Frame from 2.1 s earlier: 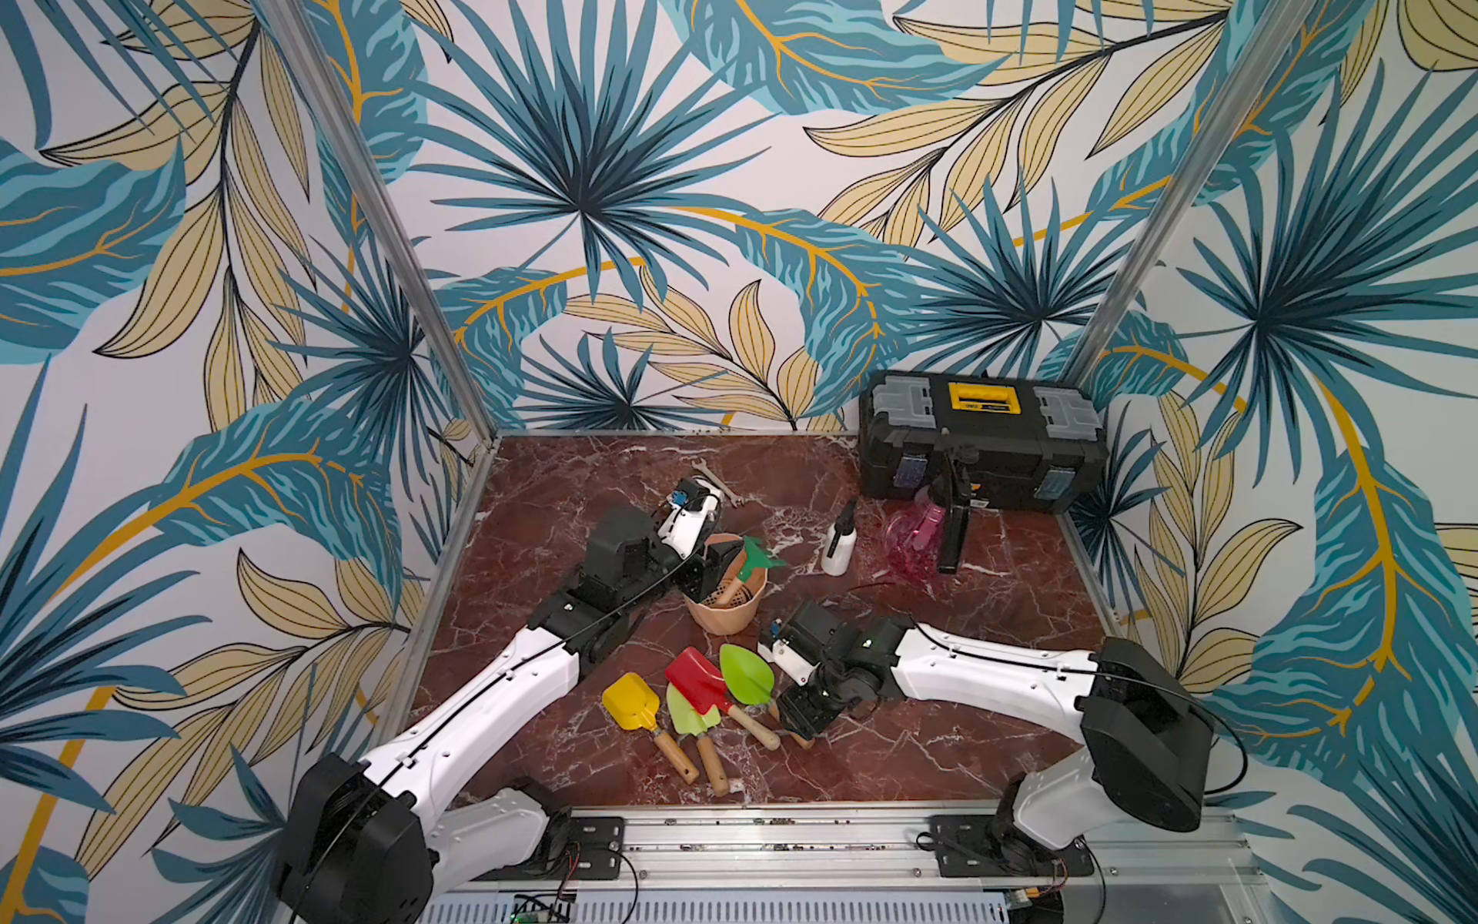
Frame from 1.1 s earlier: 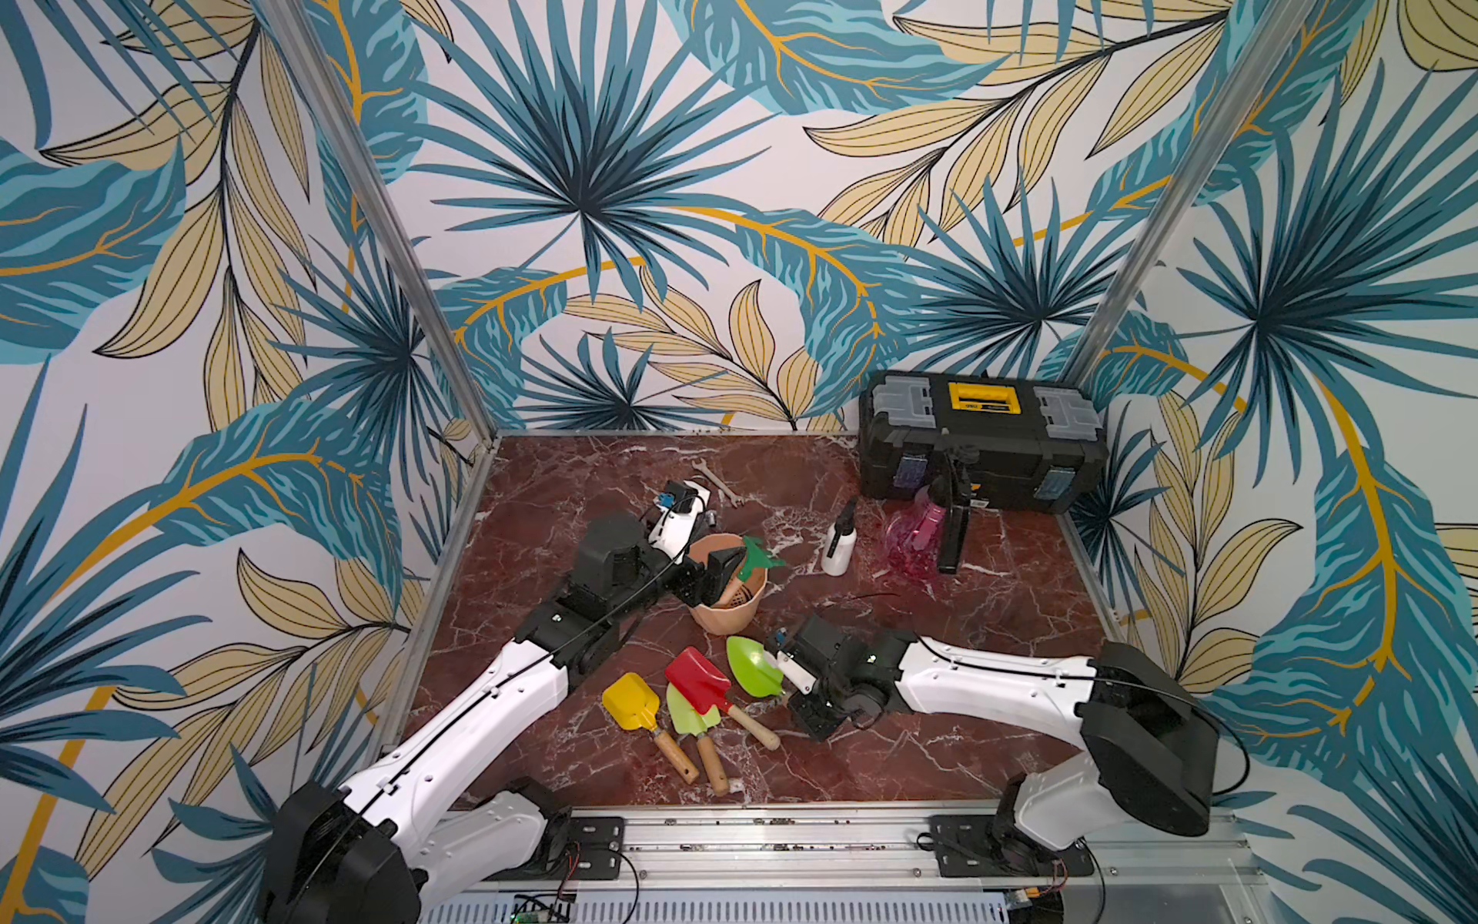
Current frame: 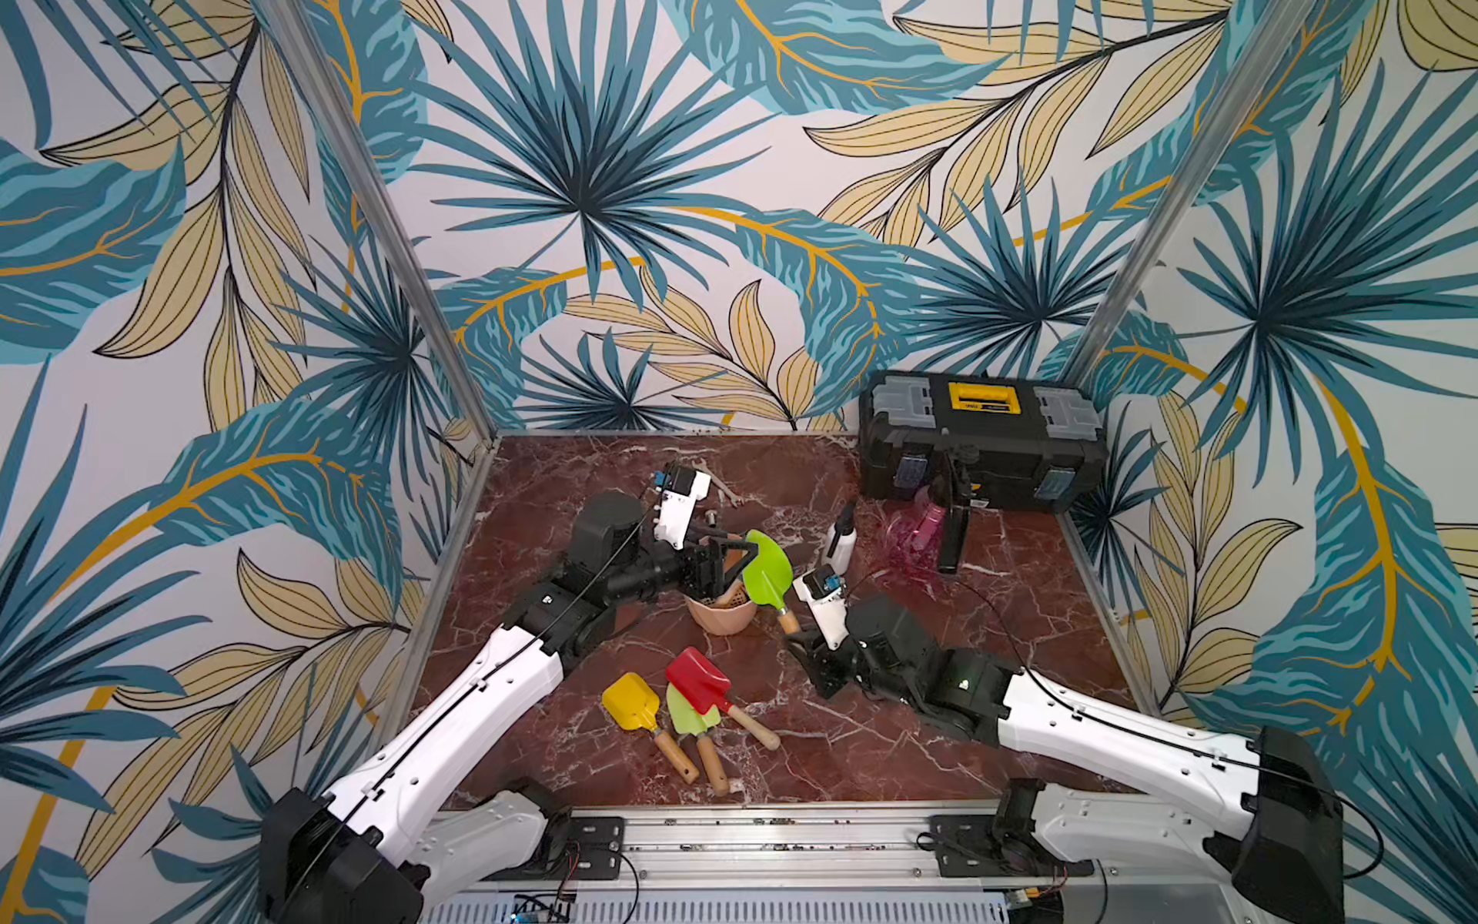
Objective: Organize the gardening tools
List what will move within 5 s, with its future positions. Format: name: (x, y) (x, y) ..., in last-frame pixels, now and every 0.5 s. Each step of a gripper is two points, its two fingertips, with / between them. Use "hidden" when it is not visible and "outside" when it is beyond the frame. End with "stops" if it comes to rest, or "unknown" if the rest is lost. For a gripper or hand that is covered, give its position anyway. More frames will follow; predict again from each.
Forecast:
bright green trowel: (771, 580) (763, 572) (754, 568) (739, 557) (731, 565) (723, 556) (723, 565) (724, 577) (729, 587) (738, 595) (742, 597)
robot's left gripper: (726, 538)/(754, 549) (744, 544)/(756, 548) (743, 543)/(744, 543) (726, 521)/(726, 522) (718, 537)/(718, 537) (704, 523)/(705, 523) (711, 556)/(712, 556) (726, 565)/(727, 567) (740, 576)/(747, 584) (748, 581)/(759, 595) (758, 568)/(771, 586)
robot's right gripper: (784, 639)/(794, 631) (772, 633)/(782, 625) (765, 631)/(776, 622) (756, 632)/(797, 605) (774, 633)/(817, 608) (778, 635)/(820, 611) (780, 631)/(823, 607) (780, 630)/(823, 607) (784, 626)/(827, 603) stops

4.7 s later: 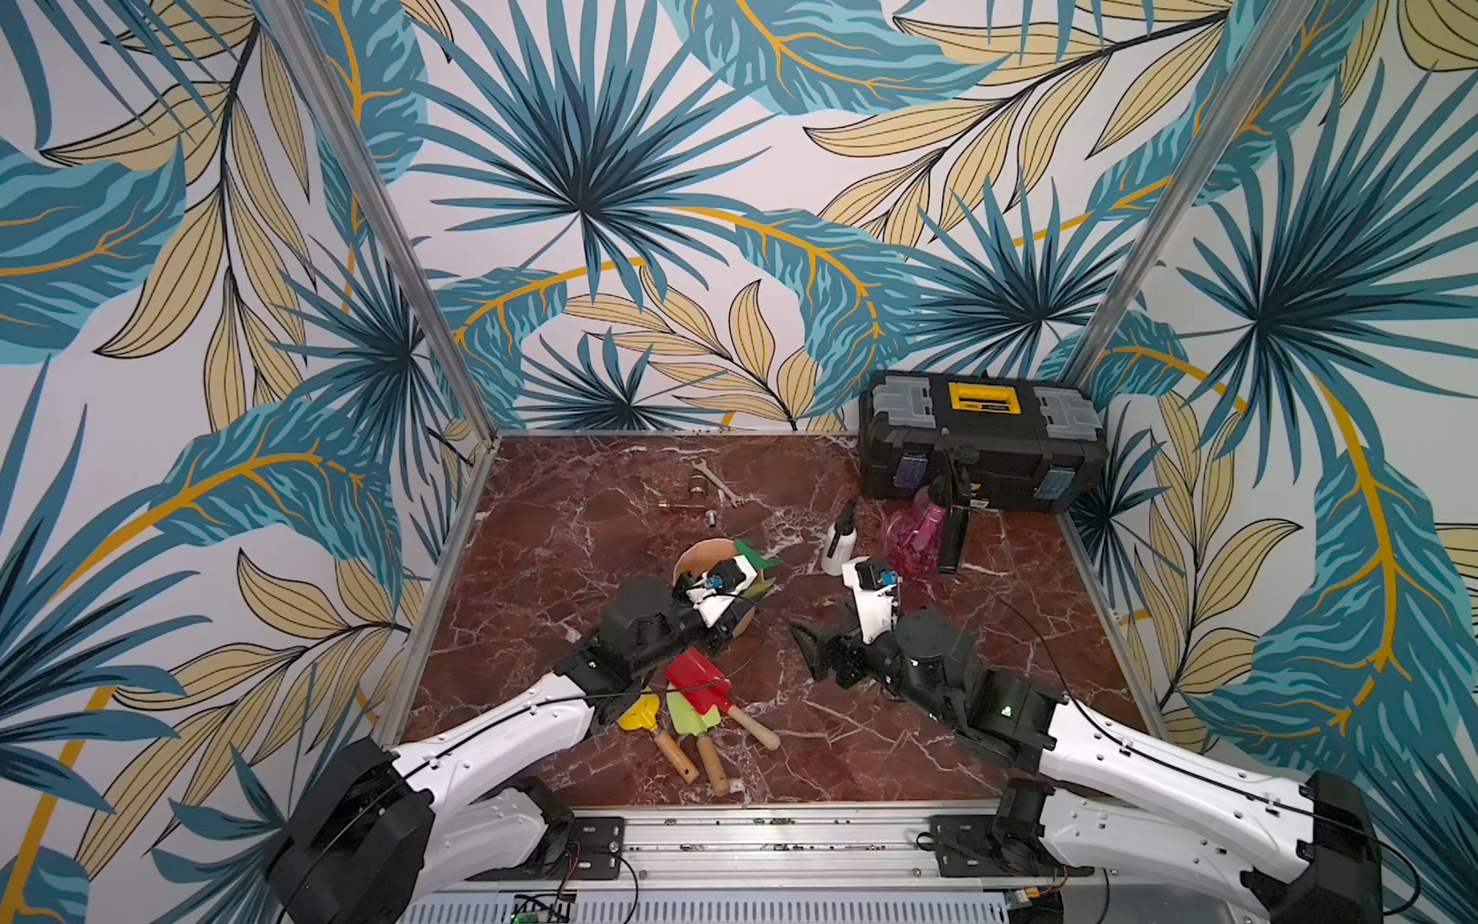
red shovel: (711, 691) (711, 691) (711, 691) (711, 691) (711, 691) (713, 689) (723, 655) (748, 601) (757, 574) (744, 562) (726, 548)
robot's left gripper: (752, 578)/(763, 594) (759, 562)/(773, 582) (736, 539)/(755, 561) (702, 541)/(725, 559) (683, 542)/(708, 559) (673, 541)/(701, 559) (666, 532)/(699, 550) (678, 525)/(715, 543) (722, 538)/(742, 548) (741, 546)/(743, 547) (703, 521)/(704, 522)
robot's right gripper: (790, 623)/(835, 600) (786, 642)/(828, 613) (768, 688)/(796, 658) (754, 728)/(779, 696) (744, 741)/(762, 717) (750, 734)/(757, 723) (761, 697)/(769, 687) (781, 659)/(790, 650) (778, 641)/(788, 633) (774, 644)/(784, 634) (771, 645)/(809, 615)

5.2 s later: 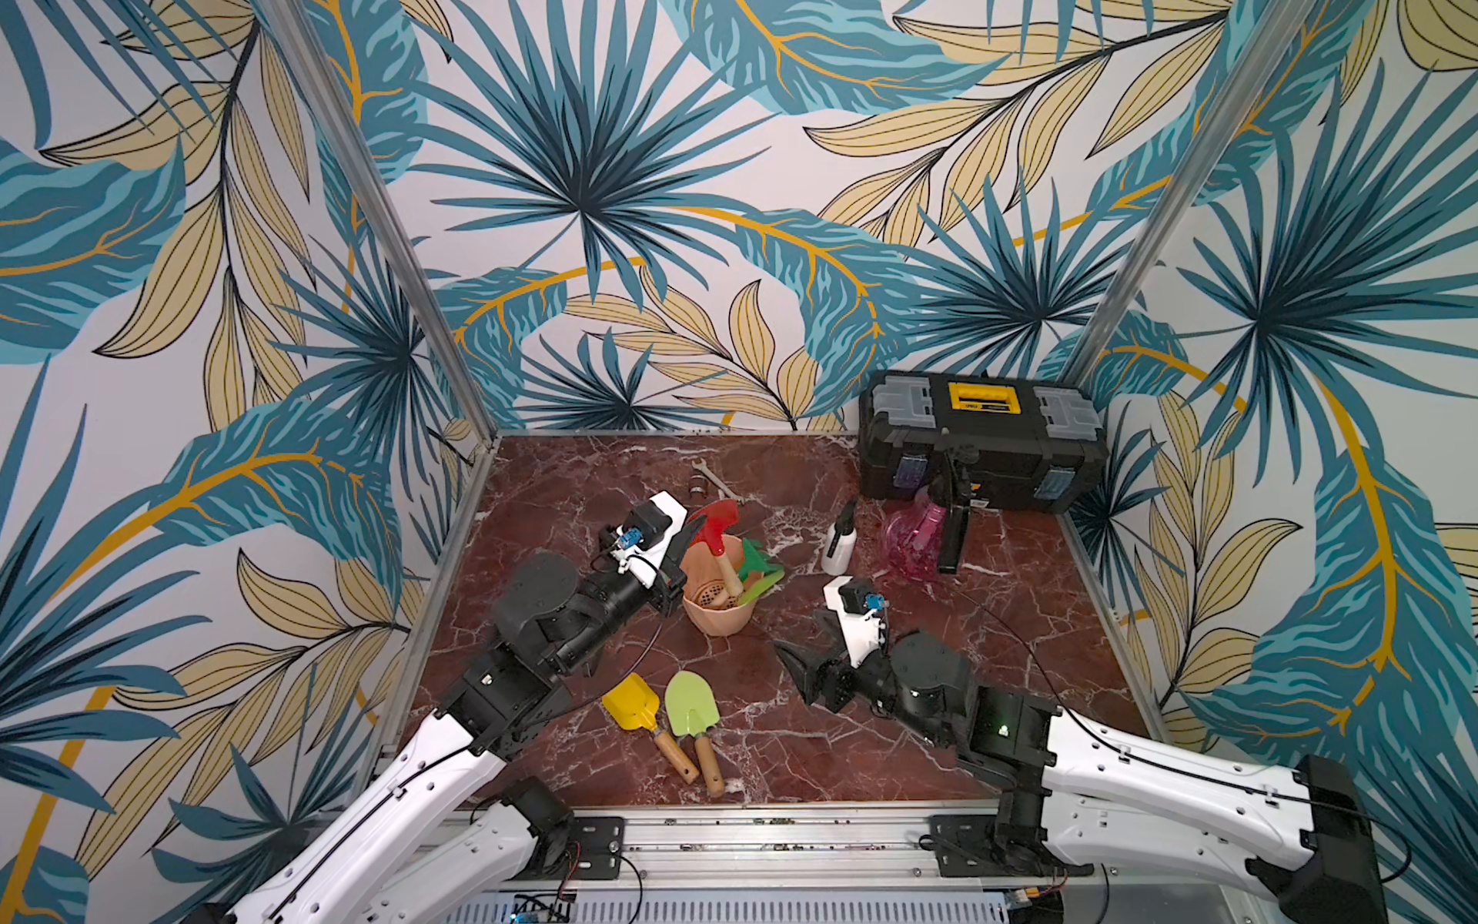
bright green trowel: (751, 596) (753, 596) (755, 596) (727, 617) (699, 637) (675, 654) (669, 653) (667, 651) (667, 651) (668, 651) (669, 675)
red shovel: (718, 543) (716, 567) (714, 591) (713, 593) (712, 595) (709, 596) (696, 592) (662, 578) (615, 591) (556, 654) (509, 677)
dark green hand rake: (741, 571) (742, 571) (744, 571) (731, 599) (719, 627) (709, 650) (707, 656) (708, 656) (714, 657) (717, 659) (738, 651)
terracotta pot: (718, 587) (718, 587) (718, 587) (726, 593) (733, 600) (739, 606) (741, 611) (738, 615) (732, 617) (733, 617) (740, 608)
robot's left gripper: (700, 515)/(702, 517) (711, 555)/(712, 557) (709, 574)/(711, 575) (705, 593)/(707, 595) (687, 578)/(688, 580) (693, 572)/(695, 573) (690, 576)/(691, 578) (628, 558)/(630, 559) (589, 570)/(593, 570) (576, 571)/(582, 571) (575, 571)/(581, 571)
robot's right gripper: (775, 644)/(813, 614) (780, 646)/(818, 618) (777, 649)/(815, 620) (776, 649)/(814, 621) (777, 649)/(814, 621) (734, 622)/(782, 603) (720, 622)/(767, 606) (697, 604)/(750, 591) (701, 605)/(748, 596) (744, 604)/(764, 598) (780, 594)/(794, 590)

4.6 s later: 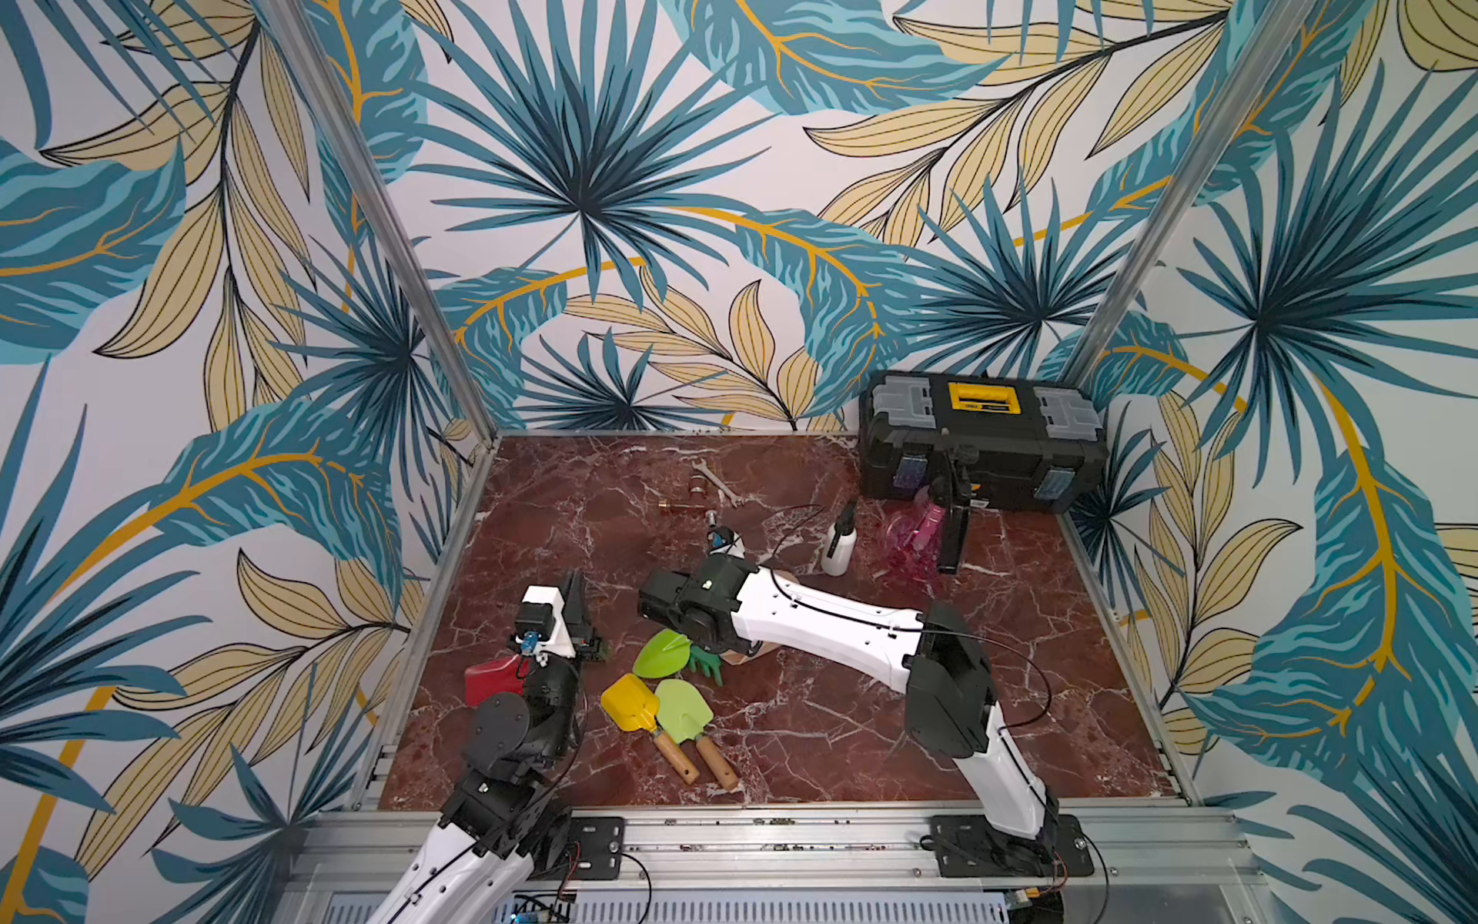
bright green trowel: (670, 651) (668, 683) (695, 705) (692, 706) (691, 707) (691, 707) (691, 705) (703, 676) (722, 635) (730, 615) (737, 576)
dark green hand rake: (718, 656) (745, 649) (755, 635) (747, 619) stops
terracotta pot: (734, 617) (742, 605) (741, 596) (740, 586) stops
robot's left gripper: (575, 571)/(581, 571) (576, 571)/(582, 571) (590, 574)/(596, 575) (600, 574)/(607, 575) (600, 562)/(607, 563) (586, 570)/(595, 571) (583, 572)/(592, 573) (590, 565)/(606, 567) (651, 543)/(674, 556) (673, 535)/(690, 533) (706, 539)/(715, 534)
robot's right gripper: (753, 604)/(771, 599) (791, 592)/(796, 591) (774, 585)/(777, 584) (757, 583)/(788, 573) (711, 650)/(743, 639) (684, 735)/(711, 724) (681, 725)/(695, 720) (676, 692)/(687, 684) (732, 667)/(735, 658) (745, 645)/(749, 633) (742, 607)/(748, 595)

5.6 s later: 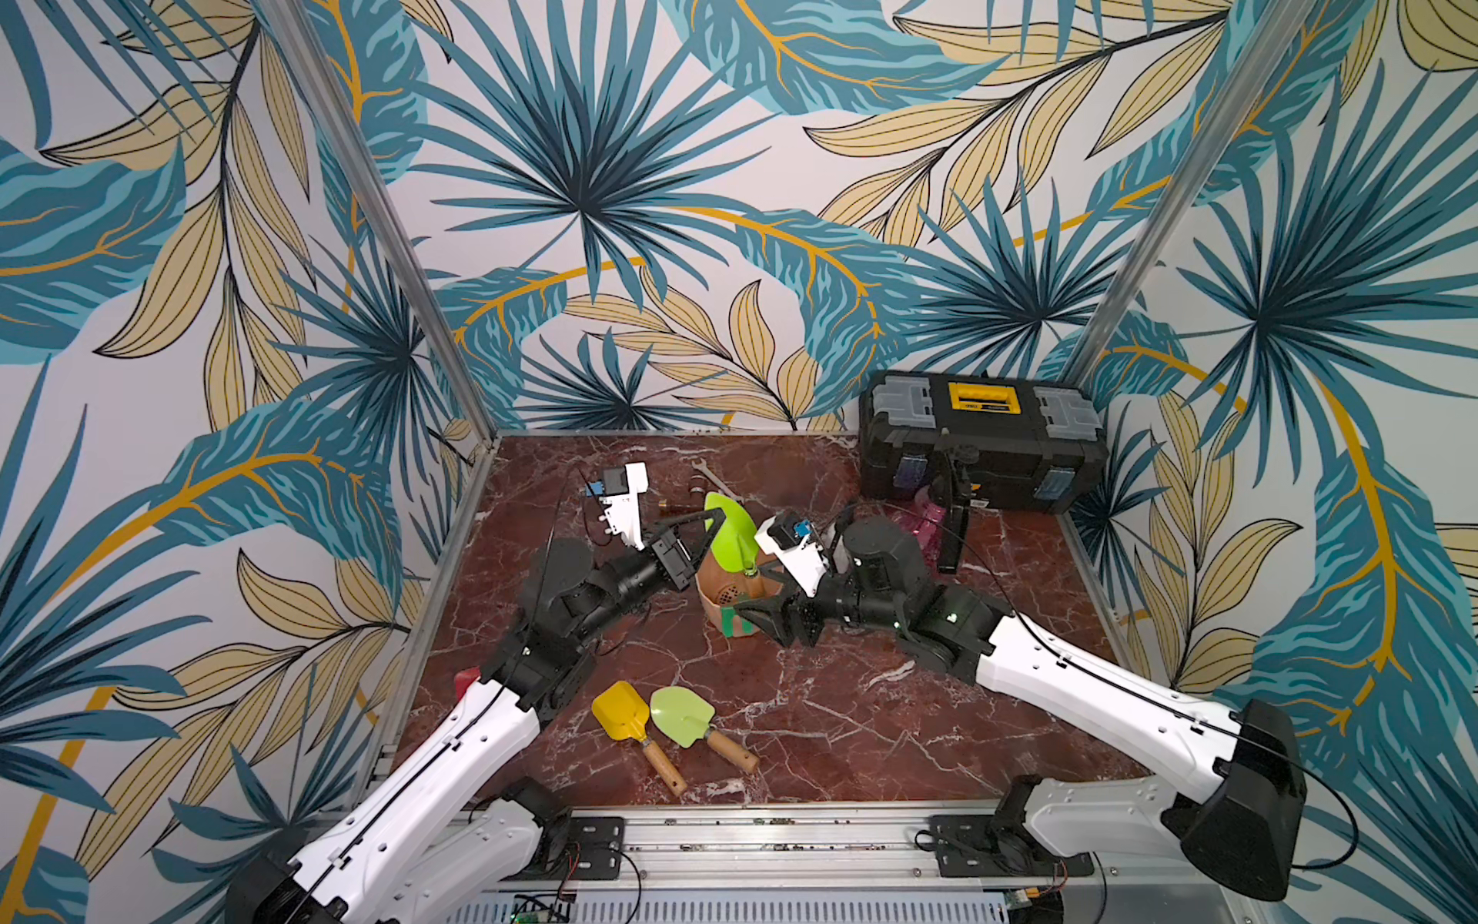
pale green trowel: (695, 725) (695, 725) (695, 725) (695, 725) (695, 725) (695, 725) (695, 725) (699, 710) (721, 653) (735, 611) (745, 577)
robot's left gripper: (719, 513)/(720, 513) (734, 496)/(734, 496) (742, 525)/(743, 525) (733, 526)/(748, 528) (722, 489)/(750, 496) (704, 498)/(737, 506) (684, 511)/(719, 518) (668, 519)/(705, 525) (664, 515)/(700, 519) (693, 530)/(717, 530) (717, 541)/(723, 541)
robot's right gripper: (736, 606)/(758, 571) (764, 618)/(794, 579) (771, 631)/(800, 596) (772, 632)/(801, 600) (735, 707)/(762, 672) (721, 764)/(742, 725) (726, 771)/(739, 744) (733, 744)/(741, 731) (747, 699)/(757, 686) (755, 647)/(768, 639) (752, 635)/(766, 627)

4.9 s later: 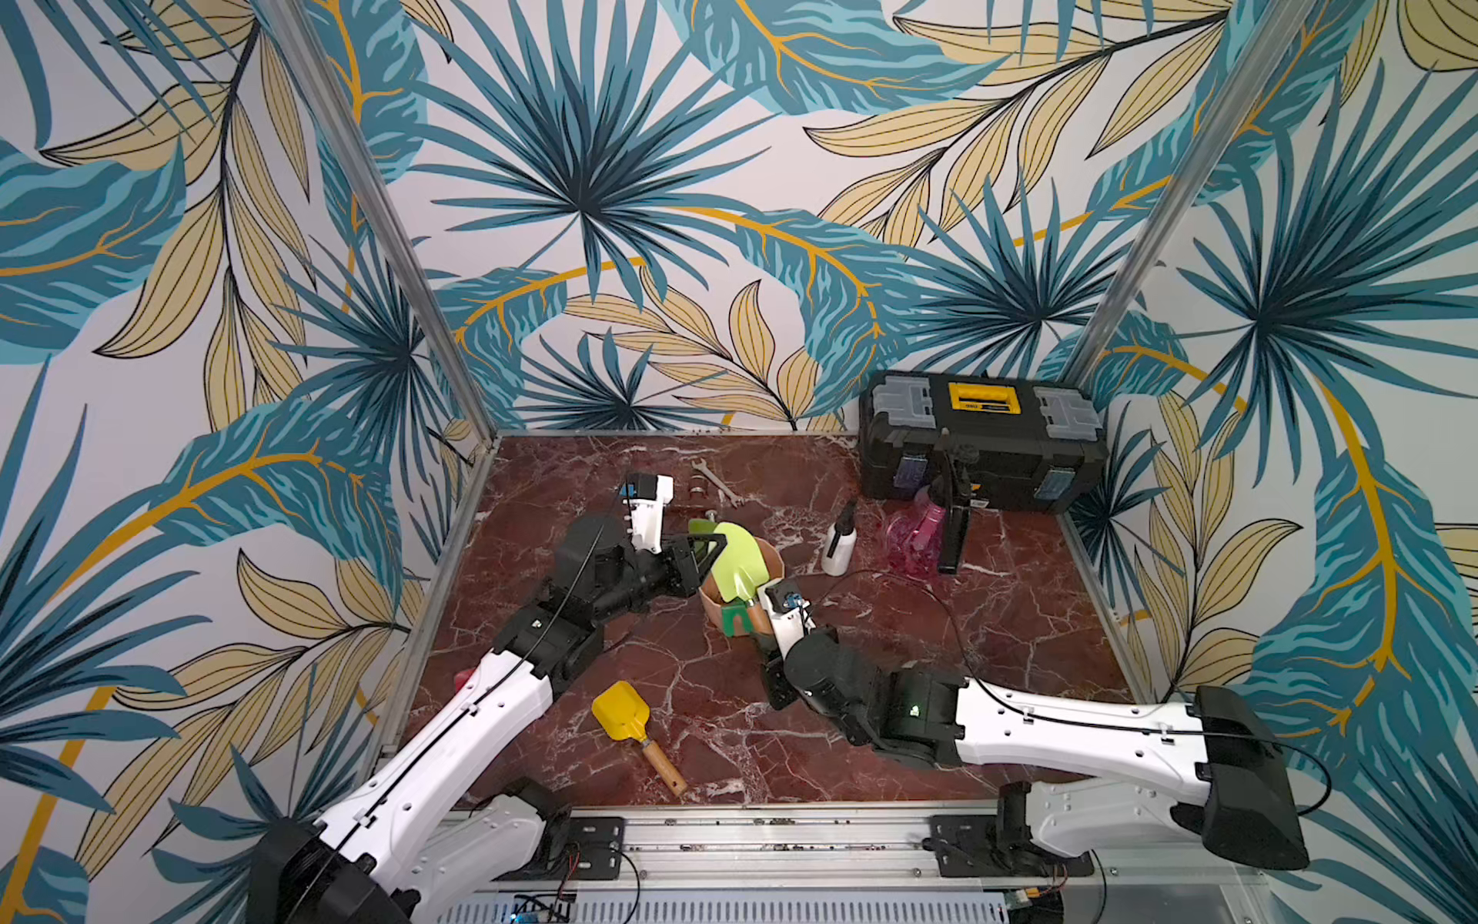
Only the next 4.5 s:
pale green trowel: (746, 577) (739, 561) (738, 538) (752, 545) (760, 559) stops
robot's left gripper: (714, 540)/(723, 540) (722, 529)/(722, 529) (723, 507)/(724, 507) (746, 517)/(746, 517) (755, 531)/(757, 532) (755, 530)/(767, 539) (719, 485)/(744, 500) (645, 511)/(675, 519) (618, 526)/(650, 531) (623, 527)/(658, 534)
robot's right gripper: (753, 635)/(766, 627) (737, 637)/(779, 616) (777, 633)/(828, 617) (784, 635)/(832, 622) (782, 637)/(831, 623) (780, 637)/(829, 621) (702, 729)/(734, 689) (644, 799)/(671, 759) (652, 773)/(667, 755) (686, 728)/(696, 717)

